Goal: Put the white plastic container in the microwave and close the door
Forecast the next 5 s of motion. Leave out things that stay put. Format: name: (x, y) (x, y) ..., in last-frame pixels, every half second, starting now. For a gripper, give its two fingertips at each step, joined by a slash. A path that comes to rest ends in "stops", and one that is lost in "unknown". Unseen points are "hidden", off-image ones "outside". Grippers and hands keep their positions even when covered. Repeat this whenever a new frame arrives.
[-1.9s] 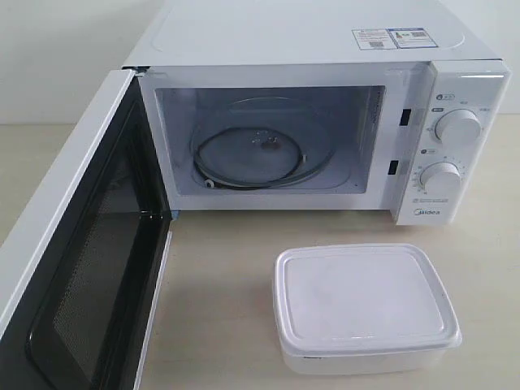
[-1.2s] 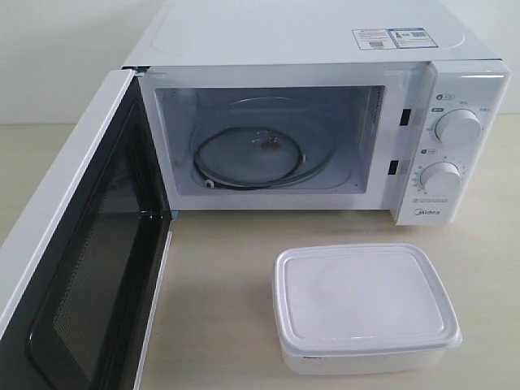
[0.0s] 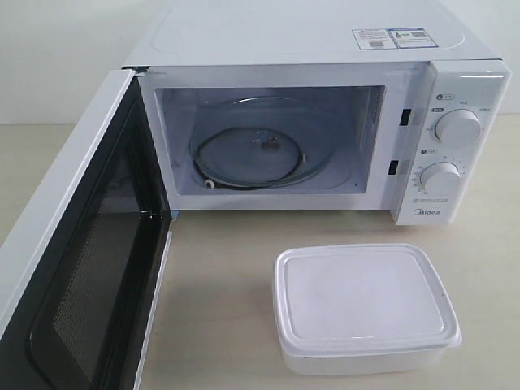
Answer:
white plastic container: (366, 308) (366, 308) (366, 308) (366, 308) (366, 308) (366, 308) (364, 303) (342, 264) stops
robot's right gripper: outside outside outside (475, 235)/(475, 235) (386, 266)/(386, 266) (356, 345)/(356, 345) (393, 361)/(393, 361) (398, 240)/(399, 240) (416, 247)/(417, 247) (454, 278)/(454, 279) (426, 261)/(447, 292)

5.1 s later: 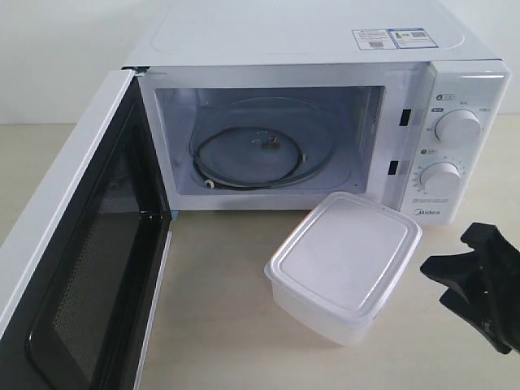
white plastic container: (342, 267) (342, 267) (342, 267) (336, 269) (319, 272) (292, 242) (264, 194) (257, 169) (250, 144) (248, 129) (252, 130)
robot's right gripper: (427, 261)/(447, 293) (389, 259)/(408, 289) (380, 260)/(401, 287) (386, 268)/(391, 273) (380, 291)/(385, 297) (347, 274)/(351, 281) (293, 216)/(298, 223) (279, 176)/(283, 183) (276, 139)/(278, 145) (265, 128)/(268, 142) (266, 151)/(266, 152)

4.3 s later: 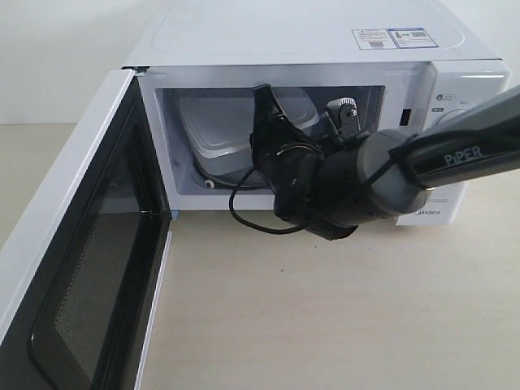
white plastic container: (246, 128) (250, 130) (254, 131) stops
robot's right gripper: (263, 135)/(265, 141) (262, 128)/(268, 151) (269, 174)/(269, 174) (281, 227)/(282, 227) (281, 228)/(282, 228) (281, 227)/(282, 227) (396, 164)/(397, 164) outside outside outside outside

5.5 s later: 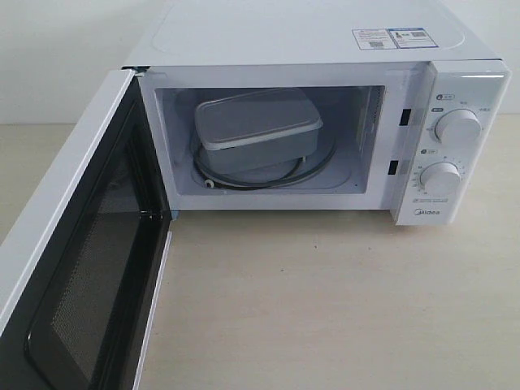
microwave door: (88, 260) (88, 260) (88, 260) (88, 260) (88, 260) (204, 232) (277, 195) (279, 162) (276, 156) stops
robot's left gripper: outside outside outside outside (23, 168)/(25, 168) (188, 203)/(190, 204) (212, 165)/(215, 166) (128, 145)/(131, 146) (10, 208)/(13, 209) outside outside
robot's right gripper: outside outside outside outside outside outside outside outside outside outside (327, 168)/(327, 167)

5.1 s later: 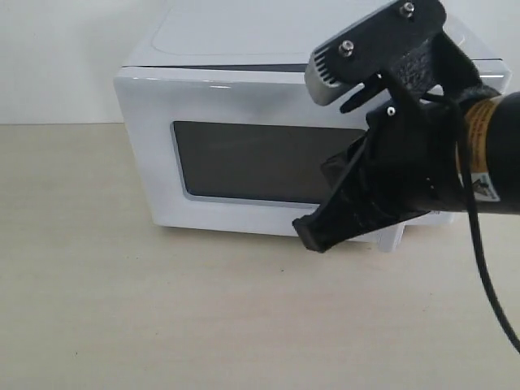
robot's right gripper: (332, 165)/(332, 165) (357, 143)/(357, 143) (383, 126)/(383, 126) (362, 109)/(362, 109) (378, 105)/(378, 105) (332, 109)/(333, 109) (389, 143)/(389, 143) (379, 146)/(379, 146) (380, 144)/(381, 144) (435, 65)/(435, 65) outside

